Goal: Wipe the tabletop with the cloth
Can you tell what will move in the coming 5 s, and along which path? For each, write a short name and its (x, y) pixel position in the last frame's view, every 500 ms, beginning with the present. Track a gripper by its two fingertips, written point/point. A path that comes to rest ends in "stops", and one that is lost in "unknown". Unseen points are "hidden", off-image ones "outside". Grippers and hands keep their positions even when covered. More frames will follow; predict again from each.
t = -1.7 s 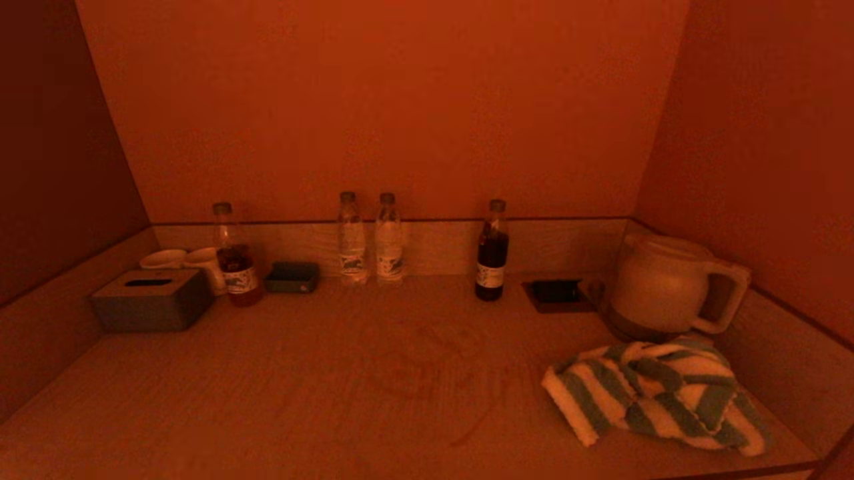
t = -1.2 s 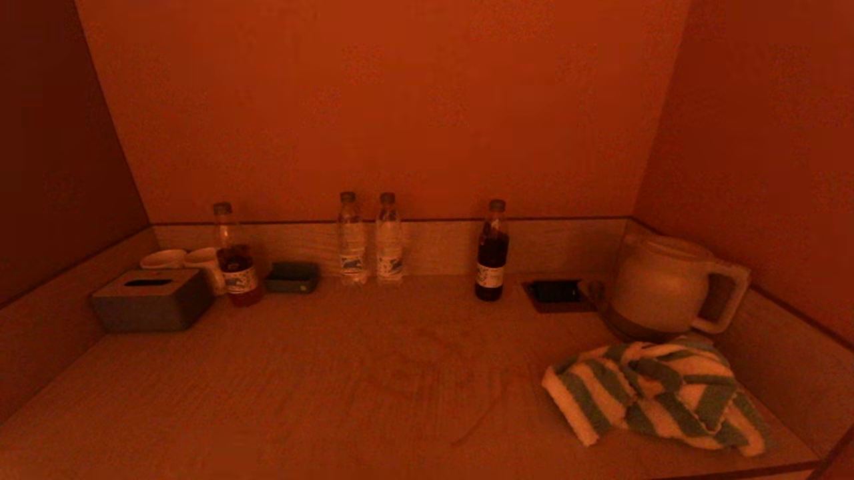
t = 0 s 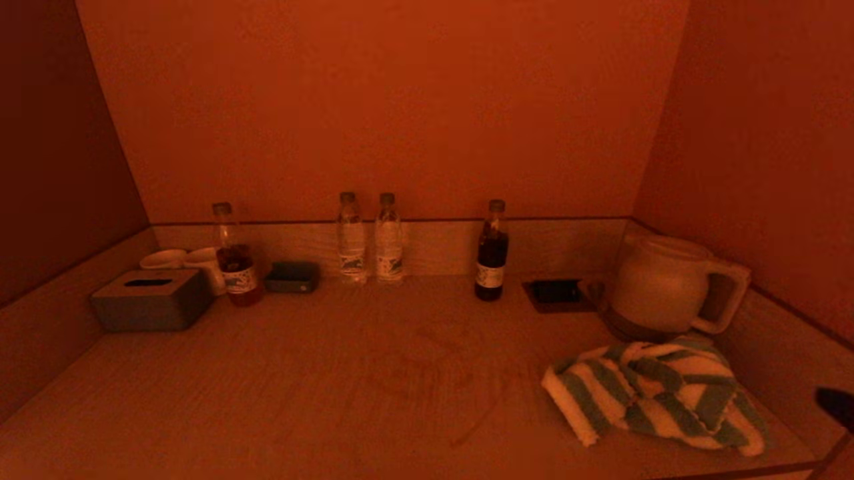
striped green and white cloth: (657, 393) (657, 393) (657, 393) (657, 393) (657, 394) (655, 396) (652, 397) (645, 395) (634, 390) (623, 385) (612, 382)
robot's right gripper: (816, 382)/(817, 382) (693, 327)/(693, 327) (693, 355)/(693, 355) (681, 360)/(710, 367) (670, 369)/(735, 385) (655, 380)/(731, 397) (637, 391)/(713, 407) (636, 397)/(675, 408) (642, 393)/(648, 395) (631, 388)/(636, 390) (627, 387)/(632, 388)

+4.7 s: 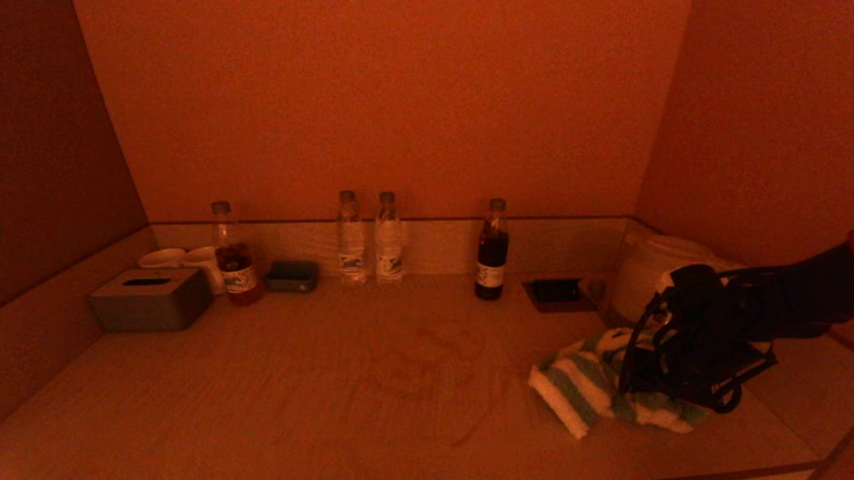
striped green and white cloth: (618, 383) (609, 376) (627, 330) (677, 251) (699, 293) (719, 394) (732, 404) (726, 392) (701, 373) (669, 343) (650, 293)
robot's right gripper: (627, 388)/(633, 390) (626, 378)/(632, 379) (644, 341)/(650, 343) (719, 238)/(726, 241) (745, 283)/(751, 285) (763, 404)/(769, 401) (769, 414)/(775, 408) (759, 394)/(764, 389) (738, 379)/(744, 374) (705, 332)/(711, 329) (691, 275)/(696, 274)

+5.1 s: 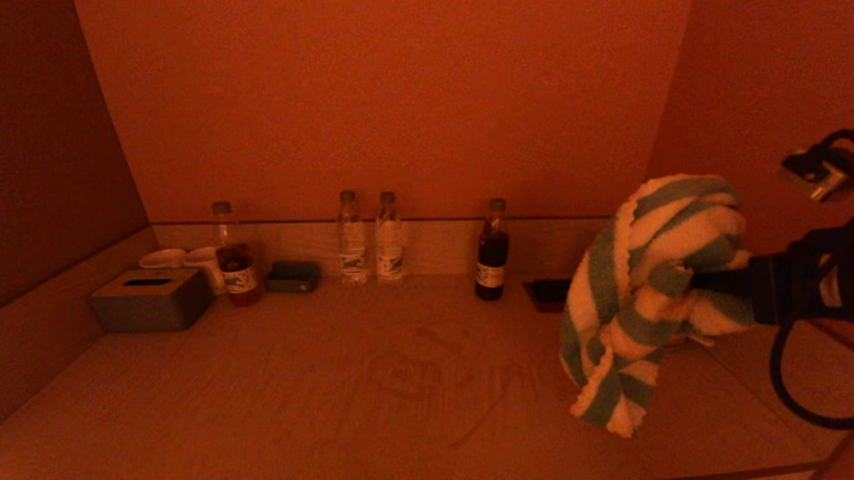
striped green and white cloth: (647, 287) (634, 269) (623, 272) (620, 284) (620, 293) (622, 299) (626, 303) (628, 304) (628, 304) (627, 306) (620, 311)
robot's right gripper: (688, 271)/(693, 270) (671, 248)/(676, 248) (657, 254)/(663, 254) (651, 267)/(656, 268) (644, 272)/(649, 273) (648, 277)/(652, 278) (650, 283)/(655, 283) (650, 285)/(654, 286) (652, 283)/(657, 284) (650, 289)/(655, 290) (634, 299)/(638, 300)

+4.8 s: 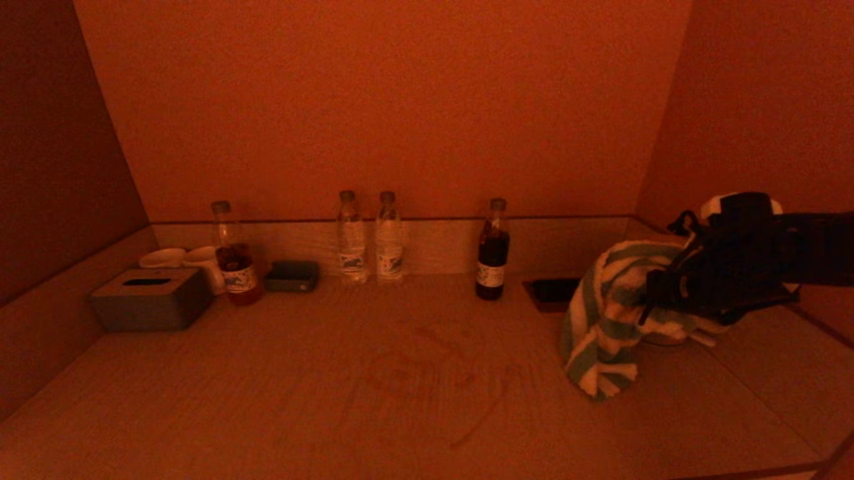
striped green and white cloth: (624, 309) (613, 314) (604, 323) (586, 333) (570, 338) (550, 344) (536, 349) (519, 357) (499, 364) (490, 370) (483, 374)
robot's right gripper: (641, 296)/(646, 297) (621, 304)/(626, 305) (605, 313)/(609, 313) (575, 328)/(580, 328) (553, 340)/(557, 341) (534, 347)/(538, 347) (521, 349)/(525, 349) (505, 353)/(509, 353) (490, 358)/(494, 357) (483, 369)/(487, 367) (477, 378)/(481, 376)

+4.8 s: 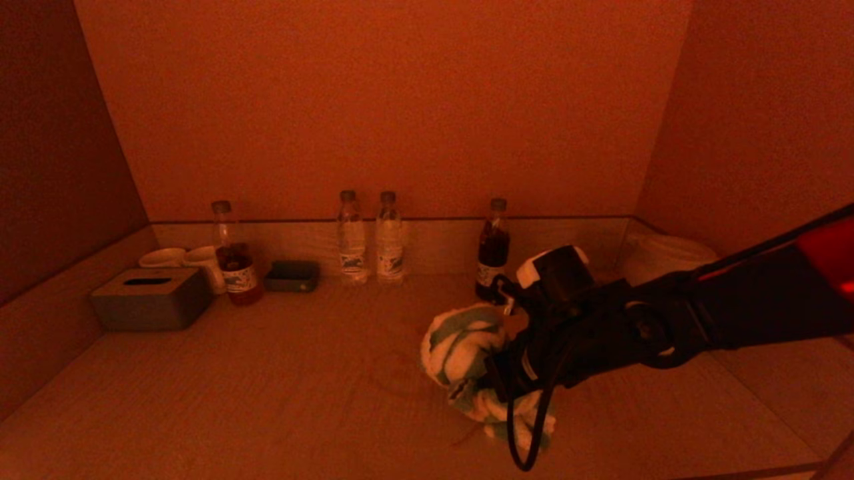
striped green and white cloth: (486, 373) (480, 376) (470, 382) (461, 386) (453, 381) (446, 374) (459, 358) (503, 328) (534, 309) (532, 318) (531, 330)
robot's right gripper: (479, 377)/(483, 375) (473, 381)/(478, 379) (464, 387)/(469, 385) (456, 396)/(461, 393) (446, 408)/(451, 405) (446, 402)/(450, 398) (491, 344)/(496, 341) (552, 300)/(557, 299) (560, 270)/(565, 270) (550, 293)/(554, 293) (545, 312)/(549, 313)

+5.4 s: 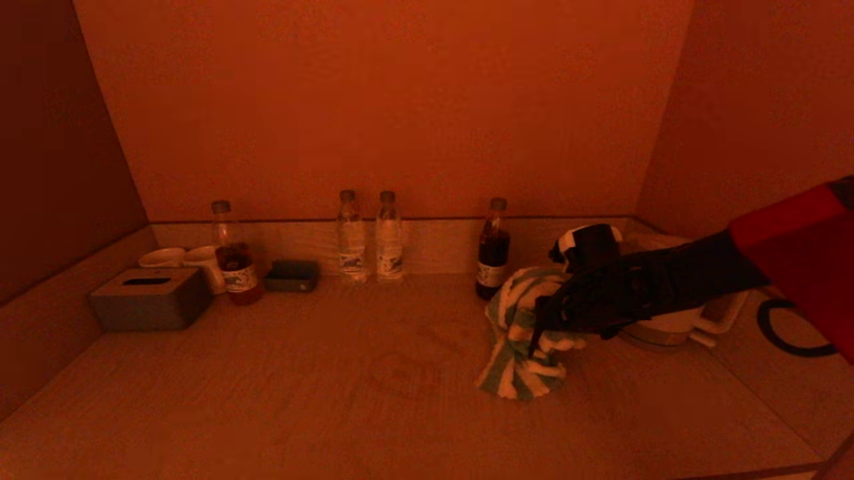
striped green and white cloth: (528, 332) (526, 335) (523, 337) (510, 335) (498, 334) (475, 341) (440, 355) (414, 365) (392, 373) (367, 390) (355, 404)
robot's right gripper: (541, 316)/(546, 316) (537, 323)/(541, 323) (526, 331)/(530, 331) (505, 334)/(510, 334) (491, 338)/(495, 338) (471, 342)/(475, 341) (439, 349)/(443, 348) (411, 357)/(415, 355) (389, 365)/(393, 363) (363, 379)/(368, 377) (366, 401)/(371, 399)

